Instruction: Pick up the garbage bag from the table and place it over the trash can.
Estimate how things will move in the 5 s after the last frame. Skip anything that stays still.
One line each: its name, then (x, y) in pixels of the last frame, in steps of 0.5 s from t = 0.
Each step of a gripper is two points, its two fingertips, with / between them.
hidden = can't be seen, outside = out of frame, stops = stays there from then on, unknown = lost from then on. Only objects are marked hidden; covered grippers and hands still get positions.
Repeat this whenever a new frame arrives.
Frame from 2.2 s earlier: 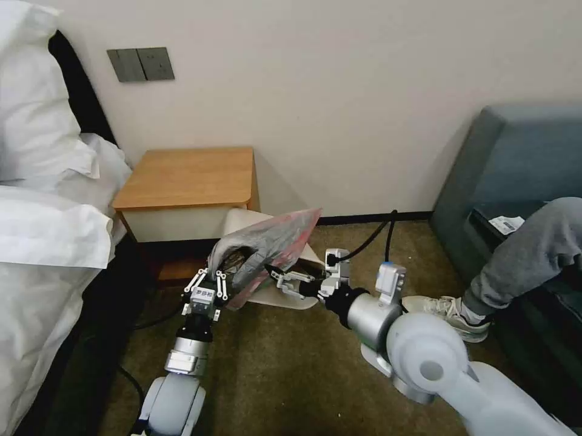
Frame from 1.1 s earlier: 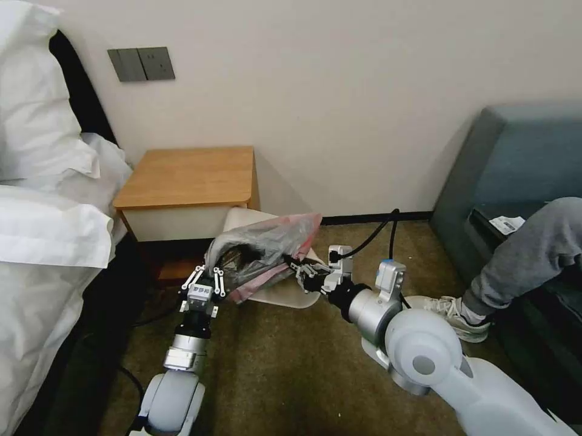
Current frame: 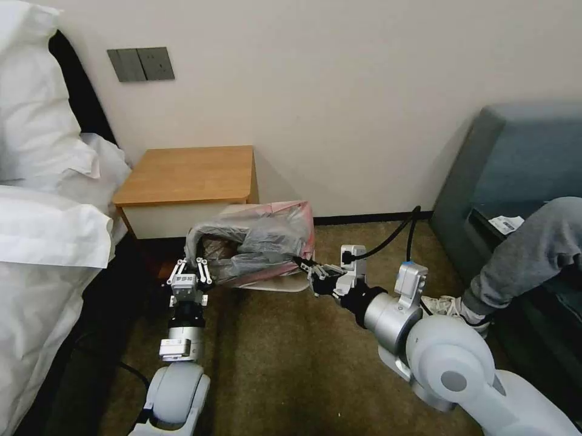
gray garbage bag with pink drawstring: (255, 245) (257, 249) (257, 261) (259, 264) (260, 263) (260, 257) (259, 256) (257, 259) (255, 256) stops
pale green trash can: (251, 249) (252, 251) (251, 262) (250, 264) (250, 263) (250, 260) (251, 258) stops
robot's left gripper: (194, 234)/(198, 234) (198, 245)/(202, 245) (196, 251)/(199, 251) (193, 252)/(196, 252) (192, 247)/(196, 247) (192, 245)/(196, 245) (194, 245)/(197, 245) (190, 244)/(194, 244) (188, 241)/(191, 241) (191, 243)/(194, 242) (195, 245)/(198, 245)
robot's right gripper: (297, 257)/(297, 258) (303, 269)/(303, 269) (305, 280)/(305, 280) (309, 295)/(309, 295) (309, 301)/(309, 301) (313, 290)/(313, 290) (312, 284)/(312, 284) (309, 286)/(308, 286) (311, 286)/(311, 286) (314, 277)/(313, 277) (312, 273)/(311, 273)

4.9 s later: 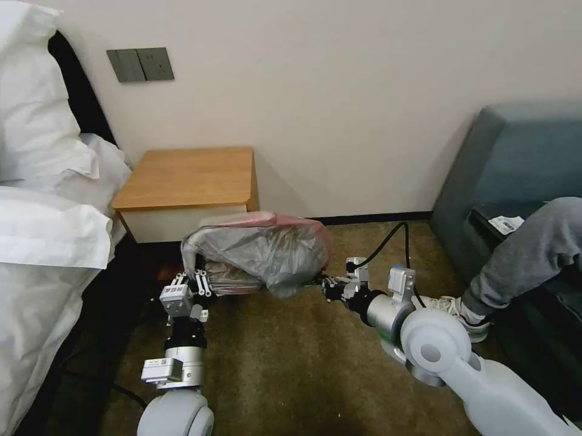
robot's right gripper: (313, 273)/(313, 273) (305, 270)/(305, 270) (315, 266)/(313, 266) (341, 253)/(318, 259) (347, 264)/(312, 274) (356, 261)/(320, 272) (348, 238)/(318, 246) (330, 246)/(319, 249) (325, 247)/(325, 247) (326, 242)/(326, 243) (320, 239)/(320, 239)

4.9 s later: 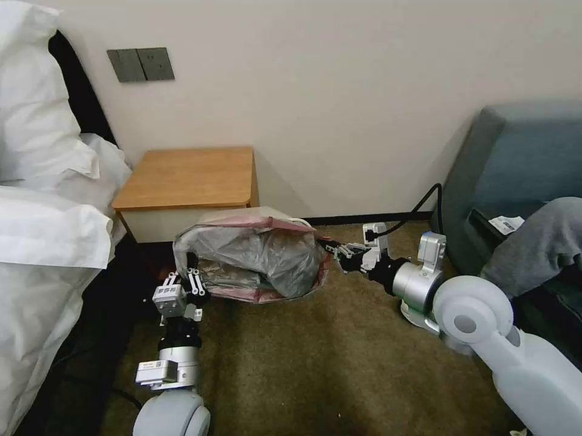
pale green trash can: (246, 252) (246, 252) (246, 252) (246, 253) (250, 257) (254, 261) stops
robot's left gripper: (187, 243)/(190, 243) (188, 244)/(191, 244) (187, 244)/(190, 243) (187, 243)/(190, 242) (188, 245)/(191, 244) (198, 255)/(201, 255) stops
robot's right gripper: (320, 240)/(320, 240) (324, 230)/(324, 230) (321, 238)/(321, 238) (317, 251)/(316, 251) (309, 246)/(309, 246) (315, 249)/(315, 249) (313, 249)/(313, 249) (308, 247)/(308, 247) (303, 245)/(303, 245) (314, 247)/(310, 248) (336, 243)/(314, 250)

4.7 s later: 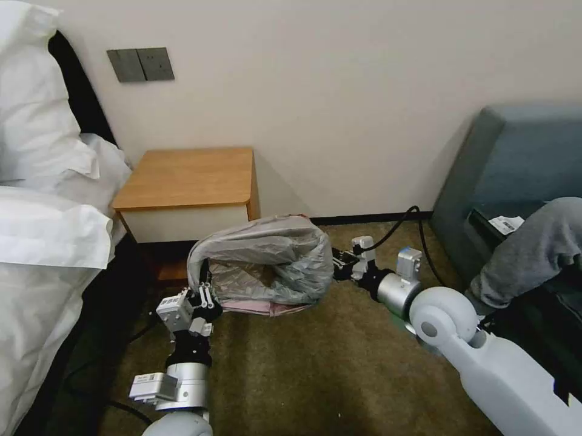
gray garbage bag with pink drawstring: (262, 264) (259, 263) (259, 263) (261, 262) (261, 261) (259, 261) (259, 263) (264, 272) (274, 278) stops
pale green trash can: (258, 263) (255, 262) (256, 262) (257, 262) (257, 261) (256, 261) (256, 263) (262, 272) (272, 278) (278, 280) (277, 276)
robot's left gripper: (202, 259)/(205, 258) (198, 257)/(201, 256) (197, 255)/(199, 255) (195, 255)/(198, 254) (197, 254)/(199, 253) (196, 254)/(199, 253) (193, 253)/(196, 253) (202, 265)/(205, 264) (215, 268)/(218, 267) (222, 268)/(225, 268) (225, 265)/(227, 264)
robot's right gripper: (322, 248)/(312, 251) (341, 241)/(314, 250) (352, 240)/(320, 251) (370, 233)/(338, 244) (362, 240)/(331, 250) (355, 246)/(326, 252) (373, 228)/(341, 239) (319, 261)/(307, 282) (314, 295)/(314, 295) (303, 278)/(303, 278) (286, 284)/(286, 284)

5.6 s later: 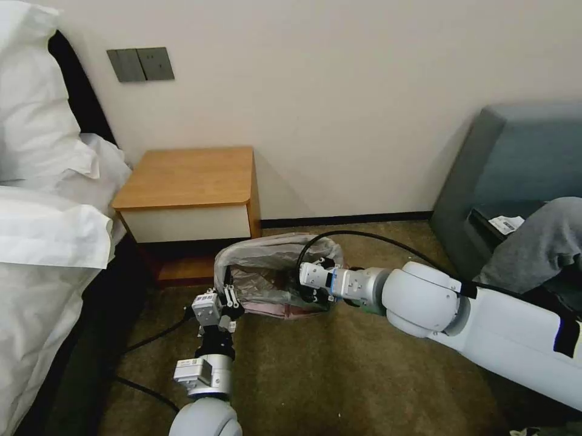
robot's right gripper: (292, 273)/(292, 274) (286, 273)/(286, 274) (279, 275)/(279, 275) (279, 273)/(279, 273) (277, 273)/(277, 273) (276, 272)/(276, 272) (280, 269)/(280, 269) (278, 267)/(278, 267) (275, 275)/(275, 275) (270, 274)/(270, 274) (286, 272)/(286, 272)

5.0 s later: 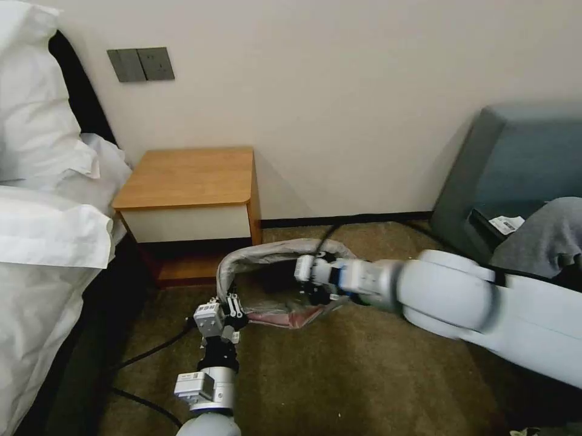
gray garbage bag with pink drawstring: (288, 281) (302, 290) (301, 292) (303, 293) (306, 287) (308, 284) (306, 289) (305, 293) (302, 289) (299, 278) (298, 276)
pale green trash can: (285, 280) (296, 290) (296, 292) (299, 295) (301, 290) (302, 287) (301, 293) (300, 298) (298, 298) (297, 293) (296, 292)
robot's left gripper: (227, 272)/(230, 271) (238, 281)/(241, 281) (240, 286)/(242, 286) (246, 292)/(248, 292) (250, 283)/(252, 282) (254, 284)/(256, 284) (256, 296)/(258, 295) (255, 297)/(256, 297) (247, 297)/(262, 291) (239, 299)/(270, 288) (231, 287)/(265, 278)
robot's right gripper: (286, 272)/(286, 272) (324, 225)/(324, 225) (409, 204)/(408, 204) (419, 230)/(419, 230) (426, 238)/(406, 238) (433, 243)/(388, 242) (432, 243)/(386, 243) stops

